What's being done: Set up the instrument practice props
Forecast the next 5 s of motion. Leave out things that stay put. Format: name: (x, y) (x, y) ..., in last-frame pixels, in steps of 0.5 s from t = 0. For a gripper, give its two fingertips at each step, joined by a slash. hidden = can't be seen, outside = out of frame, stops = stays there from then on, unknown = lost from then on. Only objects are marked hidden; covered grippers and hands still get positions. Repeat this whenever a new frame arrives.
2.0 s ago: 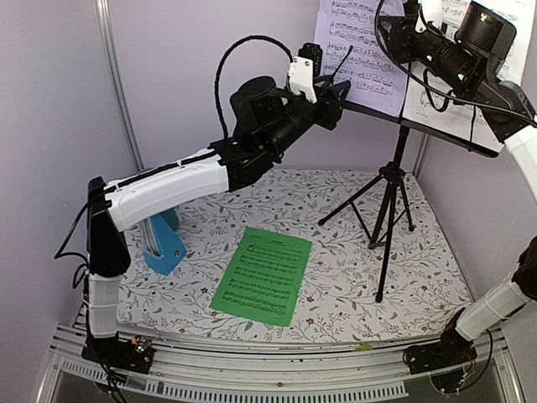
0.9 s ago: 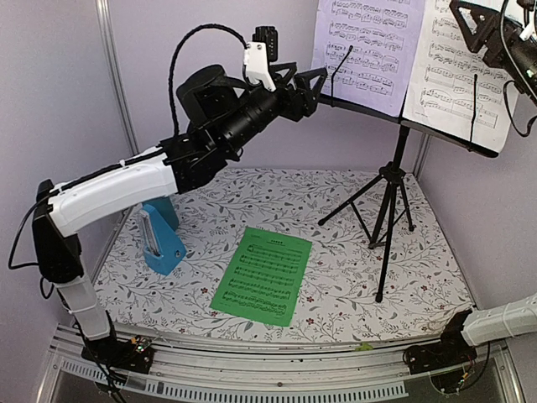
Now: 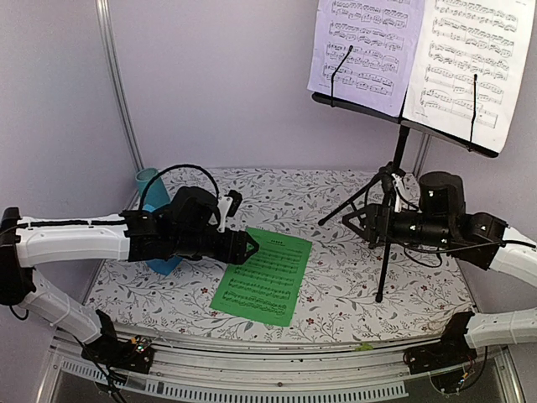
green music sheet: (263, 276) (263, 276) (263, 276) (263, 276) (263, 276) (262, 275) (262, 273) (261, 266) (262, 239) (267, 205) (273, 182)
robot's left gripper: (236, 242)/(257, 247) (215, 285)/(235, 288) (214, 292)/(231, 294) (213, 292)/(229, 294) (212, 293)/(228, 296) (215, 298)/(230, 301) (215, 298)/(229, 300) (214, 283)/(229, 284) (221, 258)/(235, 253) (230, 232)/(237, 224) (232, 193)/(232, 187)
robot's right gripper: (343, 220)/(361, 223) (305, 299)/(322, 305) (292, 317)/(306, 328) (288, 325)/(302, 337) (278, 319)/(292, 331) (274, 313)/(284, 326) (274, 300)/(281, 311) (282, 297)/(282, 297) (280, 264)/(280, 264) (300, 237)/(300, 237) (312, 208)/(312, 208)

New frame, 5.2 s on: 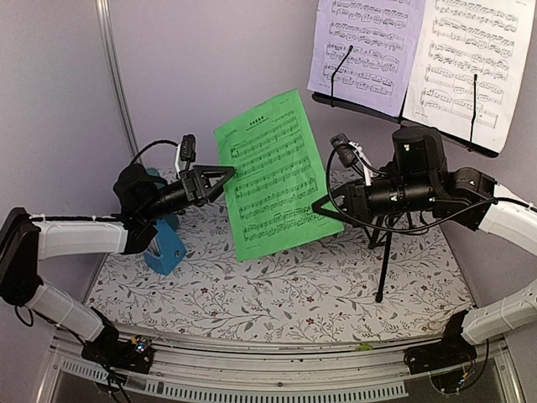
green music sheet: (275, 177) (284, 171) (285, 172) (280, 169) (280, 169) (279, 167) (280, 161) (284, 152) (297, 137) (322, 104) (352, 82)
robot's left gripper: (235, 175)/(234, 171) (242, 164)/(242, 164) (243, 166)/(243, 166) (236, 165)/(236, 165) (233, 163)/(233, 163) (229, 160)/(229, 160) (228, 153)/(228, 153) (228, 145)/(228, 145) (236, 132)/(237, 136) (217, 118)/(228, 121) (235, 116)/(251, 120)
robot's right gripper: (314, 207)/(314, 207) (322, 215)/(327, 211) (330, 181)/(345, 172) (329, 160)/(336, 150) (325, 150)/(329, 143) (326, 146)/(327, 140) (324, 150)/(323, 147) (327, 147)/(326, 146) (340, 126)/(340, 126) (360, 102)/(360, 102) (407, 66)/(407, 66)

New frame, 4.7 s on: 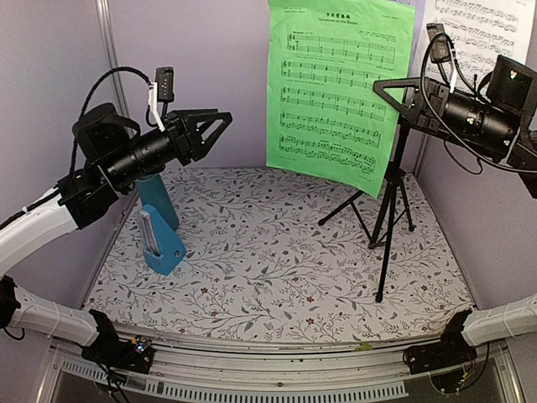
green music sheet: (336, 88) (365, 76) (387, 64) (402, 61) (407, 68) (407, 76) (406, 85) (403, 95) (398, 100) (392, 105) (393, 107)
robot's left gripper: (218, 113)/(231, 117) (242, 115)/(260, 118) (243, 111)/(262, 111) (271, 158)/(290, 162) (330, 202)/(347, 210) (367, 248)/(384, 256) (336, 225)/(353, 231) (333, 206)/(347, 212) (336, 204)/(348, 211) (331, 209)/(344, 216) (331, 209)/(343, 215)
robot's right gripper: (376, 85)/(376, 85) (417, 66)/(417, 66) (431, 56)/(431, 56) (440, 47)/(440, 47) (450, 36)/(450, 36) (440, 41)/(440, 41) (437, 46)/(437, 46) (427, 56)/(427, 56) (423, 58)/(423, 58) (418, 62)/(418, 62) (422, 61)/(422, 61)

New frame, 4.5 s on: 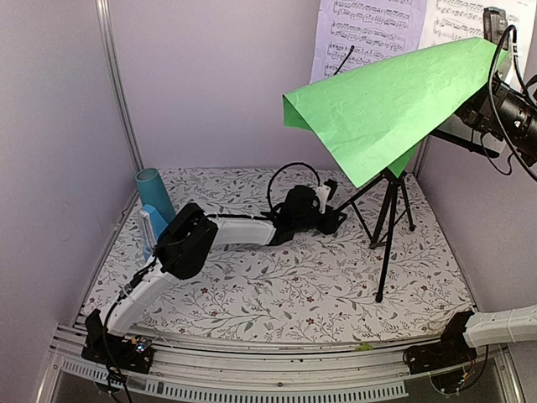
green music sheet: (392, 105) (393, 107) (394, 109) (395, 111) (397, 111) (395, 114) (388, 118) (389, 116) (395, 99) (394, 51) (388, 27)
black tripod music stand: (401, 151) (401, 151) (402, 151) (402, 151) (401, 151) (399, 151) (396, 150) (392, 149) (386, 149) (381, 151) (379, 153)
purple music sheet: (367, 49) (367, 49) (367, 49) (368, 49) (366, 49) (364, 48) (361, 48) (356, 47) (348, 48) (340, 51) (337, 55)
white music sheet: (470, 65) (470, 65) (470, 65) (470, 65) (470, 65) (468, 65) (465, 63) (461, 61) (455, 61) (448, 61) (446, 61)
robot's left gripper: (331, 209)/(344, 216) (331, 209)/(344, 215) (332, 209)/(343, 215) (332, 209)/(342, 215) (330, 209)/(340, 215) (329, 210)/(338, 216) (327, 212)/(335, 218) (323, 216)/(331, 221) (319, 220)/(326, 225) (310, 227)/(317, 232) (309, 232)/(315, 237)
robot's right gripper: (418, 62)/(418, 62) (422, 60)/(422, 60) (426, 61)/(426, 61) (423, 65)/(423, 65) (424, 65)/(424, 65) (425, 66)/(425, 66) (414, 76)/(414, 76) (415, 73)/(415, 73) (425, 56)/(425, 56) (434, 6)/(434, 6) outside

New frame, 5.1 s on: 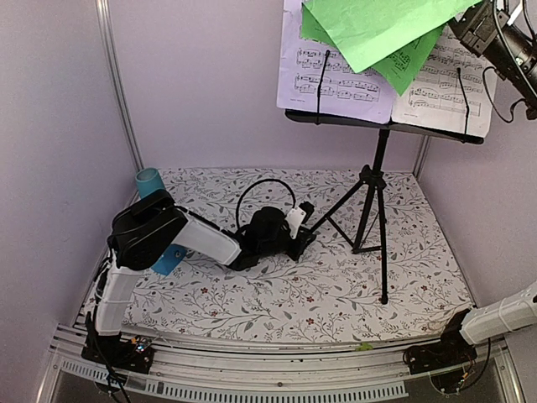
green music sheet: (387, 23) (377, 20) (367, 17) (371, 21) stops
robot's left gripper: (309, 233)/(314, 238) (307, 237)/(312, 242) (302, 240)/(312, 249) (294, 218)/(313, 232) (273, 205)/(296, 217) (275, 188)/(300, 198) (283, 164)/(312, 173) (280, 125)/(314, 131) (295, 89)/(333, 93) (302, 79)/(336, 84) (307, 90)/(332, 93)
robot's right gripper: outside outside outside outside outside (425, 1)/(425, 1) stops

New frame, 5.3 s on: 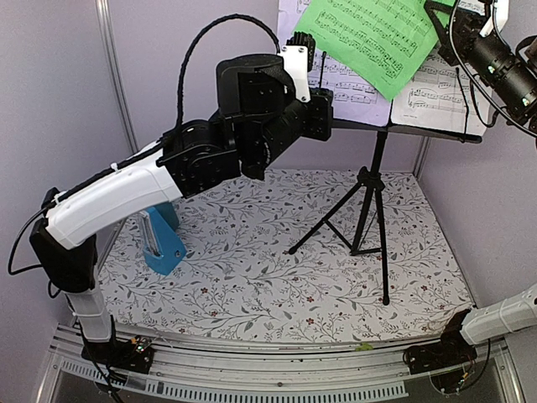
green music sheet: (373, 23) (373, 24) (370, 31) (366, 41) (361, 51) (358, 55) (354, 59) (362, 54) (367, 53) (370, 55) (373, 57)
robot's left gripper: (312, 93)/(330, 95) (317, 93)/(327, 95) (323, 94)/(325, 95) stops
robot's right gripper: (428, 4)/(428, 4) (427, 5)/(427, 5) (423, 6)/(423, 6) (416, 14)/(416, 14) (402, 29)/(402, 29) (401, 32)/(401, 32) (396, 37)/(396, 37) (400, 33)/(400, 33) (409, 25)/(409, 25) (406, 34)/(406, 34) (415, 34)/(415, 34)

